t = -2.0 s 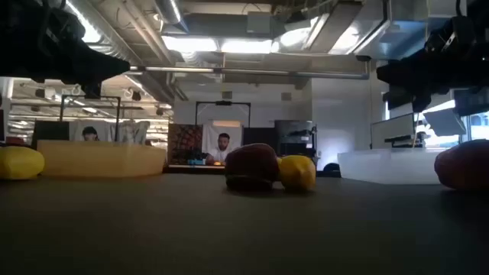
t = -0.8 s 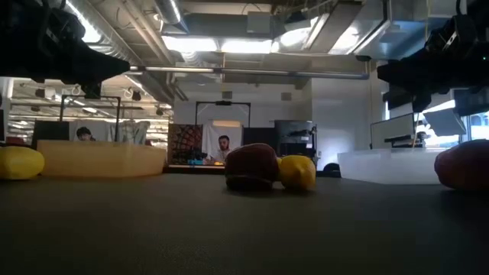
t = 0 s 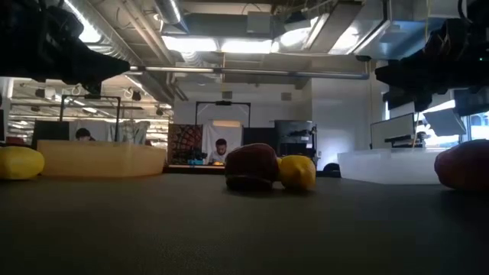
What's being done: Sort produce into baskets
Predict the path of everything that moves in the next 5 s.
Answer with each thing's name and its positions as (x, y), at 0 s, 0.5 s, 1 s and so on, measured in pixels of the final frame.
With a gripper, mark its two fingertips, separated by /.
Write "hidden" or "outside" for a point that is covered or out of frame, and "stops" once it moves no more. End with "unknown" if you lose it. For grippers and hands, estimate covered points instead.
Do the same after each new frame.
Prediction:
left gripper: (130, 65)/(128, 68) (132, 56)/(131, 59) (142, 44)/(140, 47) (169, 29)/(167, 34) (188, 11)/(186, 23) (226, 5)/(220, 26) (261, 35)/(253, 55) (269, 86)/(261, 98) (264, 133)/(257, 136) (261, 154)/(255, 154) (258, 158)/(253, 157)
right gripper: (375, 71)/(376, 76) (374, 67)/(374, 71) (370, 66)/(371, 70) (370, 64)/(371, 69) (370, 61)/(371, 66) (371, 54)/(372, 63) (371, 53)/(371, 66) (371, 56)/(370, 70) (370, 62)/(369, 74) (370, 64)/(369, 76) (371, 69)/(370, 80)

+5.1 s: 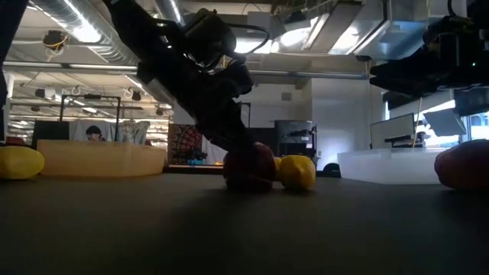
red potato: (249, 163) (230, 126) (210, 89) (151, 90) (124, 117) (115, 134) (115, 135) (114, 137) (116, 157) (114, 161) (113, 161)
left gripper: (258, 158)/(253, 157) (238, 120)/(228, 123) (218, 82)/(202, 90) (164, 86)/(145, 90) (139, 114)/(117, 108) (129, 133)/(108, 125) (130, 134)/(108, 127) (131, 136)/(107, 128) (141, 129)/(118, 123) (190, 91)/(171, 96) (219, 76)/(202, 86)
right gripper: (371, 70)/(370, 81) (370, 71)/(370, 81) (370, 72)/(370, 82) (370, 73)/(370, 82) (369, 78)/(370, 87) stops

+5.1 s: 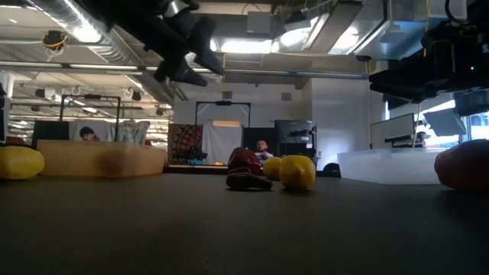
red bell pepper: (244, 162) (244, 162) (244, 162) (244, 162) (244, 162) (244, 162) (244, 162) (244, 162) (244, 162) (245, 163) (227, 139)
left gripper: (223, 74)/(206, 85) (220, 82)/(204, 92) (230, 82)/(214, 90) (242, 90)/(227, 95) (246, 96)/(230, 99) (251, 108)/(233, 107) (254, 126)/(234, 126) (255, 142)/(235, 145) (254, 160)/(235, 160) (253, 163)/(236, 162) (233, 137)/(216, 136)
right gripper: (368, 78)/(370, 87) (368, 78)/(370, 87) (368, 78)/(370, 87) (368, 78)/(370, 87) (368, 78)/(370, 87) (369, 80)/(370, 89) (369, 83)/(370, 92) (368, 86)/(371, 94) stops

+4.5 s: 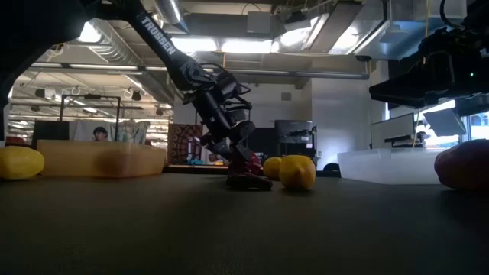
red bell pepper: (245, 163) (227, 139) (201, 114) (151, 116) (135, 129) (128, 144) (123, 150) (122, 160) stops
left gripper: (253, 163)/(236, 162) (233, 137)/(216, 136) (208, 110)/(189, 110) (160, 111)/(140, 107) (145, 127)/(124, 122) (139, 144)/(117, 140) (135, 150)/(112, 147) (140, 142)/(118, 137) (126, 117)/(101, 120) (112, 91)/(85, 103) (85, 79)/(53, 90)

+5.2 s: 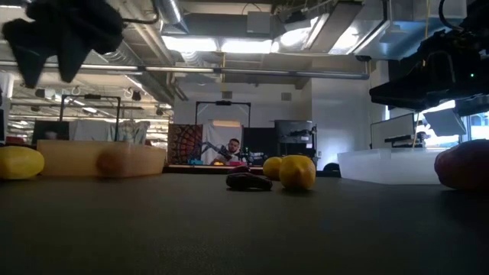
dark red potato: hidden hidden hidden hidden hidden hidden (52, 114) (80, 111) (98, 112) (93, 125) (84, 143)
left gripper: (67, 82)/(31, 87) (8, 107)/(0, 111) (0, 145)/(0, 145) (0, 158)/(0, 156) (0, 167)/(0, 164) (7, 158)/(4, 155) (44, 125)/(22, 122) (87, 109)/(60, 107) (106, 112)/(81, 110) (100, 125)/(78, 122) (93, 143)/(71, 140)

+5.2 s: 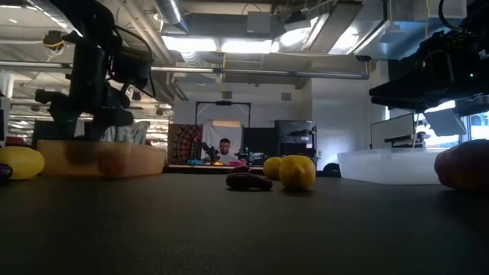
dark red potato: (80, 150) (75, 161) stops
left gripper: (91, 150)/(68, 147) (93, 150)/(64, 147) (134, 122)/(108, 126) (138, 94)/(121, 111) outside outside outside outside outside outside outside

